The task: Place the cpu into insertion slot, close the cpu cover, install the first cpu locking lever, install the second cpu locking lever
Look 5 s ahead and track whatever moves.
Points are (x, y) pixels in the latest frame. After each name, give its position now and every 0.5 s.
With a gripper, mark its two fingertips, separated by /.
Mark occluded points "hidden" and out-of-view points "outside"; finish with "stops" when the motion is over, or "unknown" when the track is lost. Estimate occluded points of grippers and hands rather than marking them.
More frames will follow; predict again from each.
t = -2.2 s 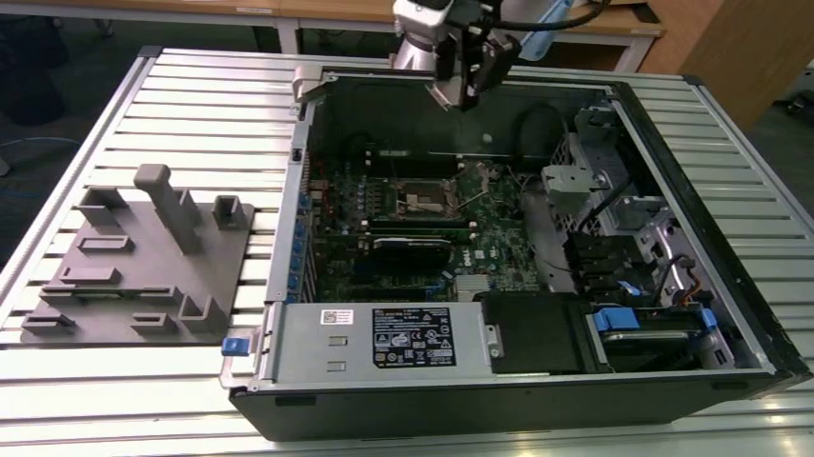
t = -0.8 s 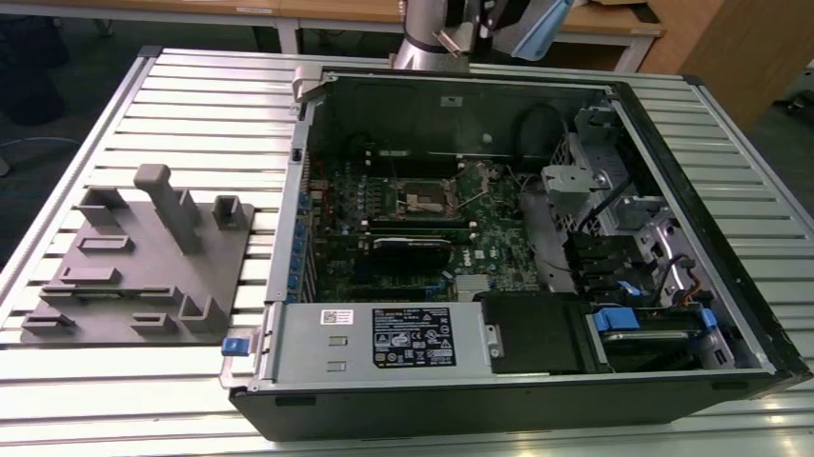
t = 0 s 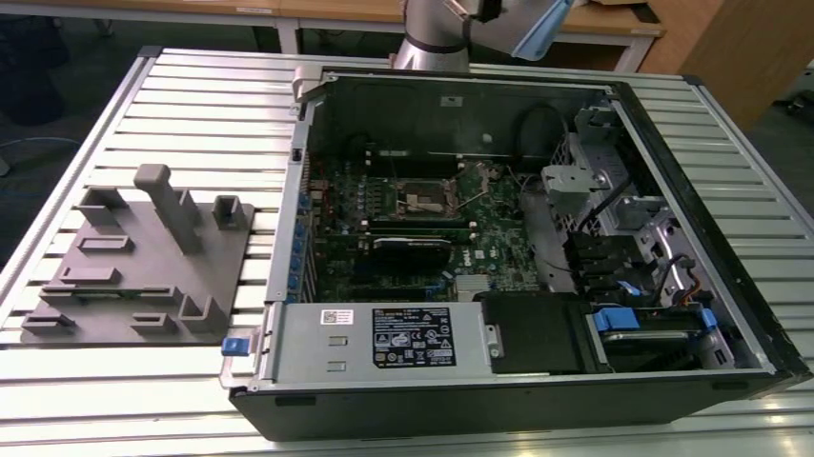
gripper: (479, 39)/(455, 15) (484, 16)/outside outside outside outside outside outside outside outside outside outside

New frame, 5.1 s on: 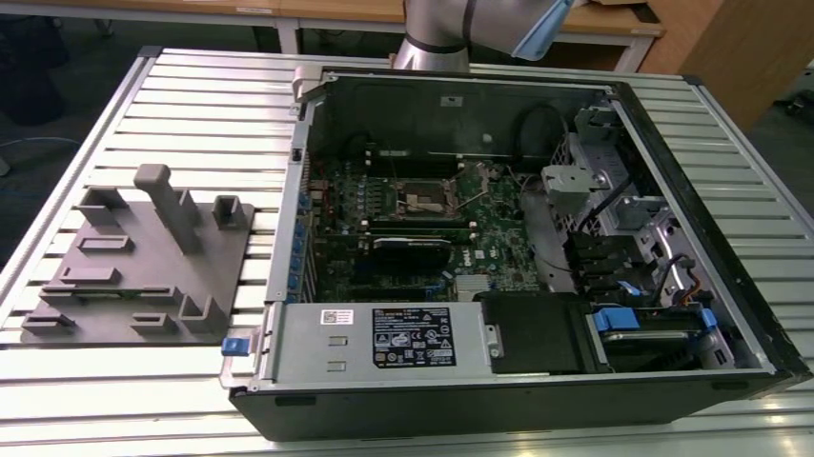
cpu chip: hidden hidden hidden hidden hidden hidden (460, 8) (460, 14) (460, 20) (459, 26) (458, 30)
gripper: outside outside (488, 5)/outside (485, 20)/outside (484, 26)/(458, 2) (484, 26)/(458, 3) (482, 35)/(457, 12) (480, 44)/(456, 20) (478, 52)/(455, 29) (478, 52)/(454, 29) (477, 59)/(453, 35)

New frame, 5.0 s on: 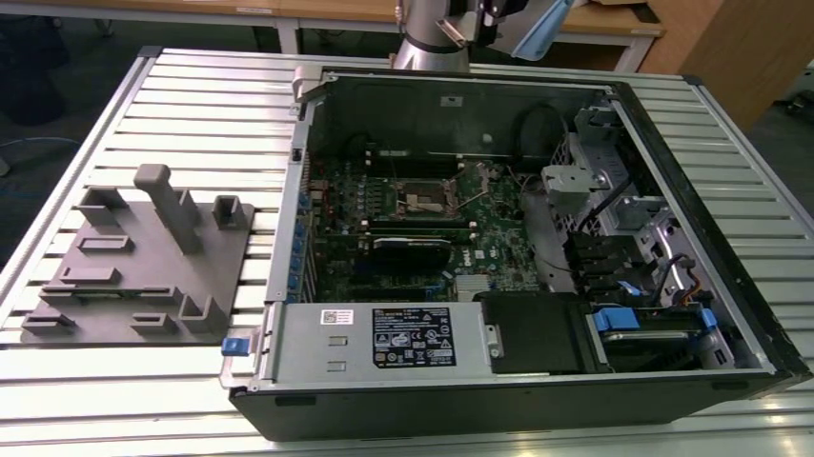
cpu chip: (458, 30) (456, 39) (456, 45) (457, 50) (457, 55) (457, 60) (459, 65) (459, 67) (458, 72) (454, 80) (453, 86)
gripper: (477, 59)/(453, 35) (475, 67)/(452, 43) (474, 75)/(451, 51) (474, 78)/(451, 55) (474, 83)/(452, 60) (475, 88)/(455, 65) (476, 93)/(457, 70) (476, 95)/(458, 72) (474, 98)/(456, 75) (471, 106)/(454, 82) (469, 113)/(453, 90)

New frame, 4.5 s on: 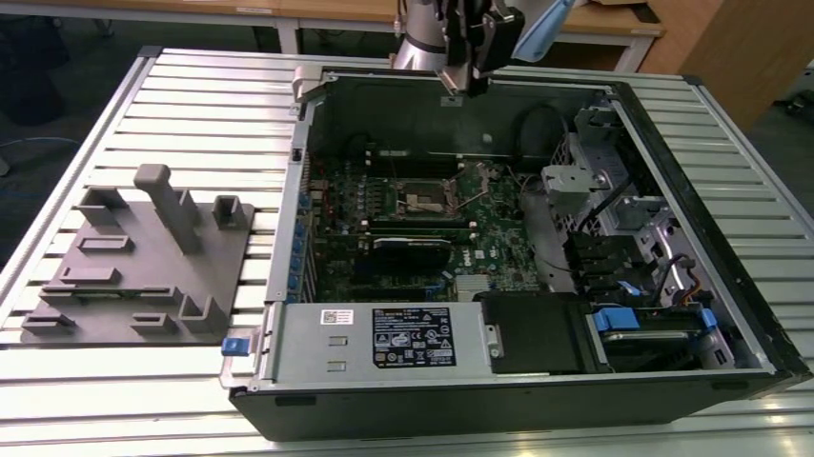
cpu chip: (454, 80) (453, 86) (453, 90) (453, 92) (452, 93) (447, 93) (444, 96) (443, 99) (441, 105) (441, 112) (440, 118)
gripper: (471, 106)/(454, 82) (469, 113)/(453, 90) (468, 119)/(453, 96) (468, 120)/(453, 96) (467, 121)/(454, 97) (460, 122)/(448, 98) (457, 123)/(445, 98) (457, 127)/(446, 102) (455, 134)/(447, 109) (453, 140)/(446, 115) (452, 146)/(445, 121)

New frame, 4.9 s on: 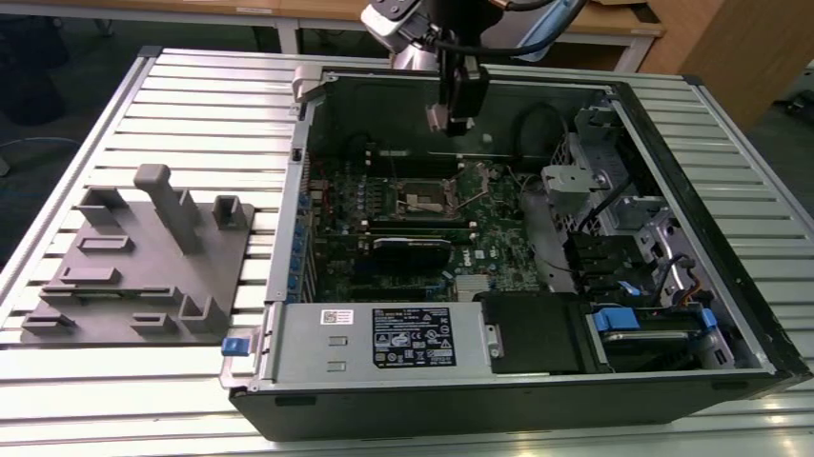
cpu chip: (440, 117) (439, 120) (438, 125) (438, 129) (437, 133) (437, 137) (436, 141) (436, 143) stops
gripper: (452, 145)/(445, 120) (451, 149)/(445, 124) (451, 150)/(445, 125) (450, 156)/(444, 131) (449, 159)/(443, 135) (449, 163)/(443, 138) (448, 167)/(442, 142) (448, 167)/(442, 142) (447, 169)/(442, 144) stops

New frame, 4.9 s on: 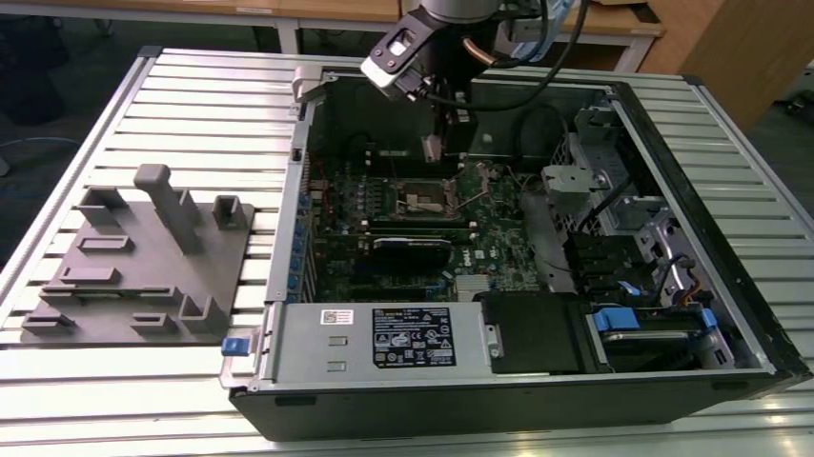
cpu chip: (435, 149) (434, 152) (434, 156) (433, 160) (433, 164) (432, 168) (432, 171) (431, 174) (431, 177) stops
gripper: (447, 174)/(441, 149) (446, 179)/(440, 154) (445, 183)/(439, 158) (445, 186)/(439, 162) (445, 189)/(439, 165) (444, 193)/(438, 169) (443, 197)/(438, 173) (443, 198)/(438, 174) (442, 201)/(437, 177) (442, 205)/(436, 181) (441, 208)/(436, 184)

